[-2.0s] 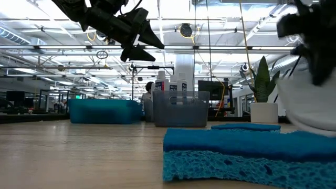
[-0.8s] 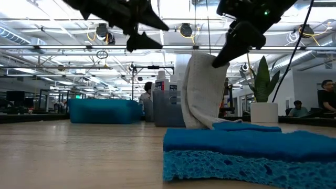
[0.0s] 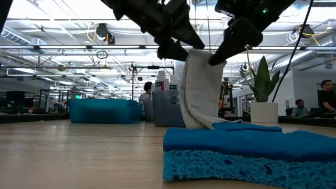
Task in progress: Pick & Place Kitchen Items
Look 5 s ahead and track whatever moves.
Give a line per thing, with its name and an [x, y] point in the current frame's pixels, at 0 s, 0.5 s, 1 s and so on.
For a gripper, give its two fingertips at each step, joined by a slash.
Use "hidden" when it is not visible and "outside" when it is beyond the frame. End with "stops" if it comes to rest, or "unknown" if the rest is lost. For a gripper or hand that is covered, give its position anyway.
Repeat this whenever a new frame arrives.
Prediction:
white folded cloth: [202, 92] [202, 93] [195, 87] [160, 60] [126, 50] [126, 59] [125, 70] [122, 85] [115, 88] [108, 93] [104, 98]
robot's left gripper: [195, 60]/[203, 47] [197, 66]/[204, 57] [199, 59]/[199, 59] [168, 16]/[168, 16] [134, 12]/[133, 12] [123, 30]/[123, 30] [126, 53]/[126, 53] [124, 67]/[124, 67] [111, 73]/[111, 73] [104, 82]/[103, 82] [94, 103]/[93, 103]
robot's right gripper: [209, 63]/[209, 63] [209, 63]/[209, 63] [209, 63]/[210, 62] [224, 32]/[224, 33] [225, 40]/[225, 41] [225, 40]/[225, 40] [226, 45]/[226, 45] [224, 47]/[224, 47] stops

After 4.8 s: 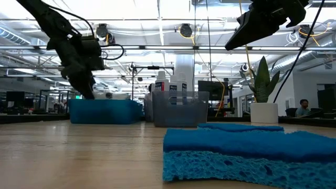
white folded cloth: [105, 99] [103, 97] [95, 97] stops
robot's left gripper: [95, 102]/[94, 102] [100, 96]/[101, 94] [110, 77]/[116, 71] [120, 39]/[122, 25] [108, 33]/[105, 19] [90, 50]/[88, 40] [88, 62]/[89, 54] [89, 61]/[89, 54] stops
robot's right gripper: [225, 47]/[225, 47] [225, 47]/[225, 47] [225, 48]/[225, 48] [226, 50]/[226, 50] [226, 50]/[226, 50] [227, 48]/[227, 48] [223, 43]/[223, 43] [223, 21]/[223, 21] outside outside outside

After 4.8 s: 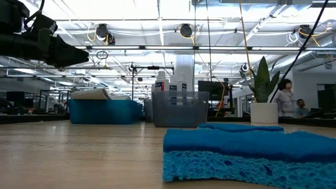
blue sponge: hidden hidden [311, 129] [307, 121] [303, 113] [260, 86] [217, 60] [195, 65] [186, 90] [182, 102] [181, 104]
robot's right gripper: outside outside [321, 113]/[294, 103] outside/[299, 126] [315, 140]/[294, 133] [289, 107]/[287, 108] [214, 42]/[214, 42] [185, 67]/[185, 68] [180, 81]/[181, 83] [177, 78]/[184, 83] [187, 41]/[188, 51]

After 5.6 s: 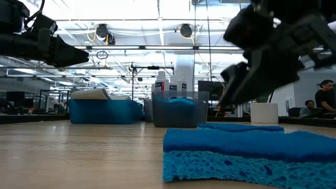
blue sponge: [240, 130] [253, 129] [261, 129] [261, 129] [261, 128] [241, 113] [216, 92] [196, 70] [194, 64] [208, 64] [223, 65]
robot's right gripper: [223, 101]/[214, 103] [246, 131]/[245, 131] [245, 90]/[244, 91] [244, 127]/[236, 126] [244, 134]/[238, 134] [238, 127]/[238, 127] [207, 66]/[207, 66] [197, 55]/[197, 55] [194, 48]/[194, 48] [199, 56]/[199, 56] [223, 63]/[223, 63]

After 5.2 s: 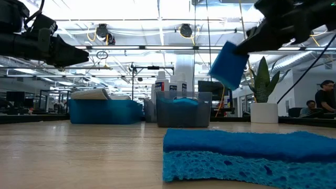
blue sponge: [229, 66] [240, 46] [254, 39] [258, 33] [256, 31] [246, 33] [240, 35] [233, 40] [228, 43] [227, 44] [221, 52]
robot's right gripper: [232, 51]/[232, 51] [246, 32]/[246, 32] [259, 24]/[259, 24] [269, 14]/[269, 14] [263, 19]/[263, 19] [256, 23]/[256, 23] [253, 22]/[253, 22] [244, 27]/[244, 27] [239, 30]/[239, 30] [239, 30]/[239, 30] [232, 39]/[232, 39]

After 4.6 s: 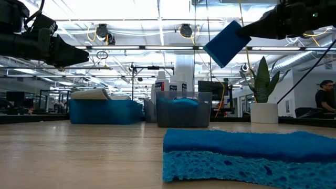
blue sponge: [227, 44] [219, 54] [210, 62] [200, 69] [190, 77] [189, 84] [187, 92] [186, 95] [186, 95] [186, 96] [190, 103]
robot's right gripper: [238, 31]/[238, 31] [230, 41]/[230, 41] [220, 52]/[220, 52] [207, 49]/[207, 49] [196, 62]/[196, 62] [189, 79]/[189, 79] [188, 81]/[188, 81] [189, 85]/[189, 85] [189, 85]/[189, 85] [188, 85]/[188, 85] [185, 96]/[185, 96]

